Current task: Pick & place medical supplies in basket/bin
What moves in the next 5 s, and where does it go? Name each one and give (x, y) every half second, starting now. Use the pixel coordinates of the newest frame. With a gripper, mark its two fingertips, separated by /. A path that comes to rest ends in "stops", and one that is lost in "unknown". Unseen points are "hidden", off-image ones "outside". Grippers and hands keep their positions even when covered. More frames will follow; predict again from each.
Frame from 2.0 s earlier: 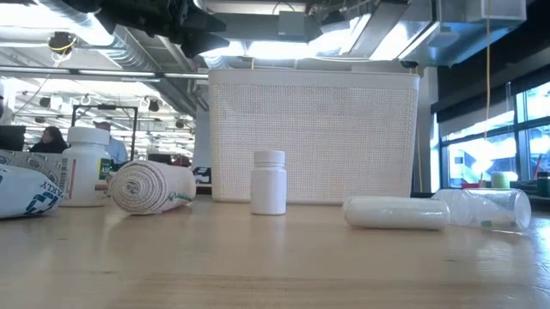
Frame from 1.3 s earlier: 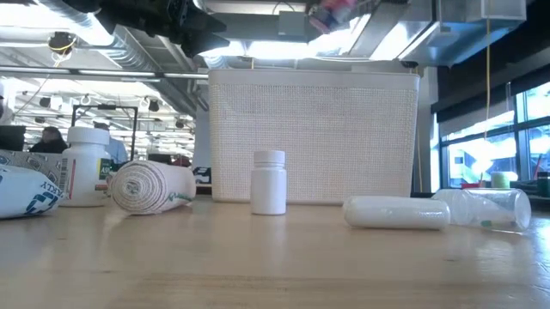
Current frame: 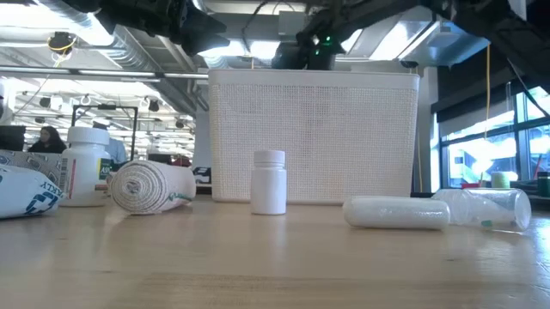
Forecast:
robot's left gripper: (229, 43)/(226, 30) (228, 47)/(225, 33) (228, 47)/(225, 33) (228, 47)/(225, 33) (228, 46)/(225, 33) (229, 46)/(225, 32) (229, 46)/(225, 31) (228, 48)/(226, 29) (229, 44)/(226, 28) (228, 51)/(224, 31) (182, 73)/(167, 53)
robot's right gripper: (308, 147)/(307, 146) (306, 159)/(305, 158) (306, 159)/(306, 157) (306, 159)/(306, 157) (294, 129)/(297, 128) (304, 43)/(307, 52) outside (509, 26)/(473, 62) (495, 73)/(464, 88) stops

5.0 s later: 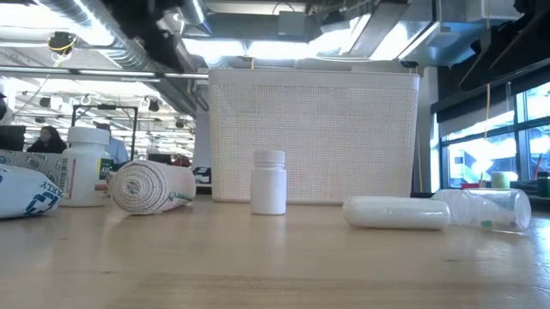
white labelled aspirin bottle: (86, 167) (86, 167) (86, 167) (86, 167) (86, 167) (85, 167) (86, 164) (88, 159) (102, 137) (214, 46) (286, 17)
robot's left gripper: (182, 73)/(167, 53) (144, 111)/(137, 94) (107, 141)/(102, 135) (94, 142)/(85, 134) (103, 143)/(95, 135) (103, 143)/(96, 135) (88, 144)/(79, 141) (87, 149)/(79, 148) (101, 124)/(91, 117) (219, 30)/(216, 27) (272, 24)/(275, 25)

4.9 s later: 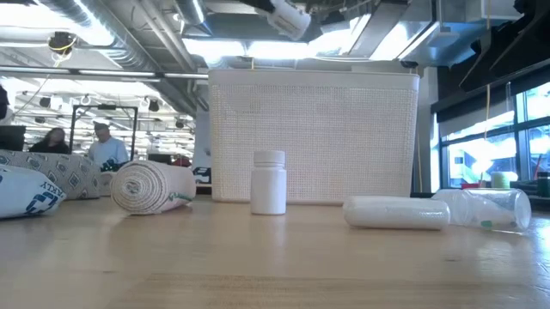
robot's left gripper: (269, 12)/(272, 12) (278, 81)/(280, 81) (271, 125)/(271, 121) (265, 126)/(267, 121) (260, 133)/(261, 130) (254, 161)/(255, 161) (255, 160)/(257, 160) (252, 160)/(254, 160) (267, 128)/(271, 127) (305, 47)/(302, 31) (270, 52)/(271, 40)
robot's right gripper: (495, 74)/(464, 89) (495, 74)/(464, 89) (495, 75)/(464, 89) (495, 75)/(464, 89) (496, 76)/(464, 90) (495, 76)/(464, 89) (496, 76)/(464, 90) (496, 76)/(464, 90) (495, 76)/(465, 90) (483, 38)/(461, 72) (444, 65)/(441, 90)

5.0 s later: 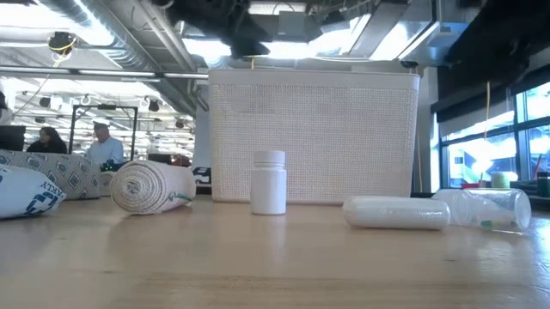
white gauze roll: (472, 204) (472, 204) (471, 205) (468, 193) (426, 107) (350, 11) (325, 23) hidden hidden hidden hidden
robot's left gripper: (270, 52)/(271, 40) (239, 59)/(240, 48) (239, 66)/(240, 56) (239, 68)/(239, 58) stops
robot's right gripper: (444, 65)/(441, 90) (451, 154)/(464, 162) (449, 201)/(466, 206) (459, 217)/(469, 219) (417, 112)/(419, 117) outside (312, 77)/(313, 78) (323, 104)/(325, 106) (345, 113)/(347, 115) (348, 121)/(352, 124) (349, 130)/(353, 132)

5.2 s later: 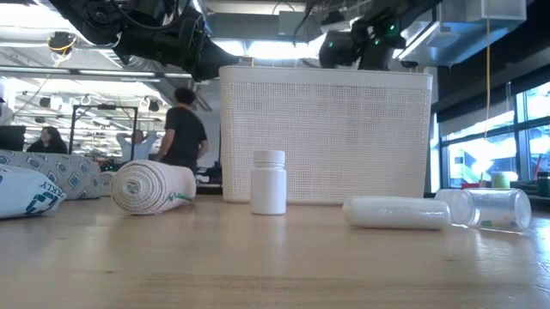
white mesh basket: (325, 136) (328, 134) (334, 132) (339, 131) (339, 131) (339, 131) (339, 131) (339, 132) (334, 132) stops
robot's left gripper: (238, 70)/(239, 61) (238, 71)/(238, 61) (238, 71)/(238, 61) (238, 71)/(238, 62) (238, 70)/(239, 61) (239, 68)/(239, 59) (244, 34)/(239, 19) (240, 33)/(228, 13) (169, 95)/(178, 94) (142, 127)/(156, 130) (120, 160)/(136, 166)
robot's right gripper: (349, 148)/(354, 150) (350, 170)/(354, 171) (347, 166)/(355, 171) (327, 128)/(331, 135) (339, 40)/(341, 52) (434, 17)/(430, 36) (424, 83)/(408, 98) (375, 120)/(371, 127) (354, 132)/(354, 138) stops

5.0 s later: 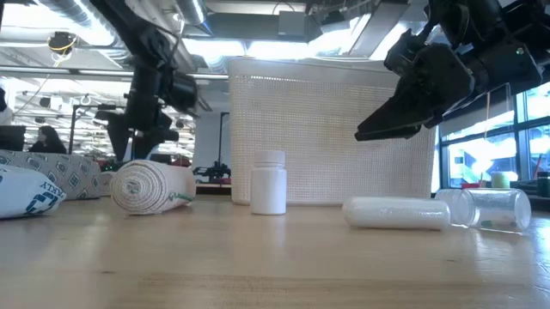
small off-white bandage roll: (122, 184) (122, 184) (131, 159) (184, 94) (260, 60) hidden hidden hidden hidden hidden hidden
robot's left gripper: (120, 160)/(136, 166) (113, 185)/(125, 191) (133, 164)/(140, 166) (186, 78)/(193, 75) (259, 36)/(263, 30) (311, 89)/(316, 83) (312, 121)/(316, 116) (308, 125)/(312, 119) (295, 133)/(300, 129) (301, 141)/(304, 137) (302, 141)/(305, 135)
robot's right gripper: (357, 130)/(355, 137) (358, 132)/(355, 139) (360, 135)/(357, 141) (395, 113)/(382, 130) (435, 148)/(424, 167) (448, 150)/(435, 170) stops

